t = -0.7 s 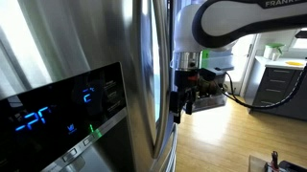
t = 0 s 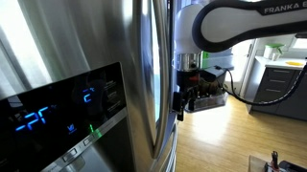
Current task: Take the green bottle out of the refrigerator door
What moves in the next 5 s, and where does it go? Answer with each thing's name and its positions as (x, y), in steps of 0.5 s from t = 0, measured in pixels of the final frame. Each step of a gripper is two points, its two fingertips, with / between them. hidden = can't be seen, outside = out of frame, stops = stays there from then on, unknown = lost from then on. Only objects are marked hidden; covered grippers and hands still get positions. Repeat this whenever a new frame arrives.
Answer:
black robot gripper: (180, 120)/(191, 111) (198, 98)/(206, 93) (211, 81)/(217, 79) (208, 76)/(213, 74) (204, 66)/(208, 63) (204, 58)/(207, 55) (202, 53)/(206, 51) (199, 54)/(205, 52) stops

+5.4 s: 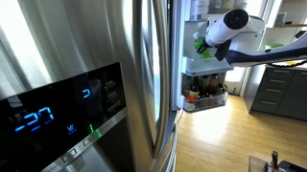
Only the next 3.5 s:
green bottle with white cap: (203, 48) (205, 46) (209, 45) (219, 49) (228, 52) (234, 54) (225, 50) (215, 45)
black robot gripper: (199, 53)/(204, 48) (202, 53)/(208, 47) (206, 53)/(212, 47) (214, 54)/(219, 48) (221, 56)/(226, 50) (225, 56)/(231, 50) (218, 51)/(223, 46) (210, 47)/(215, 42)

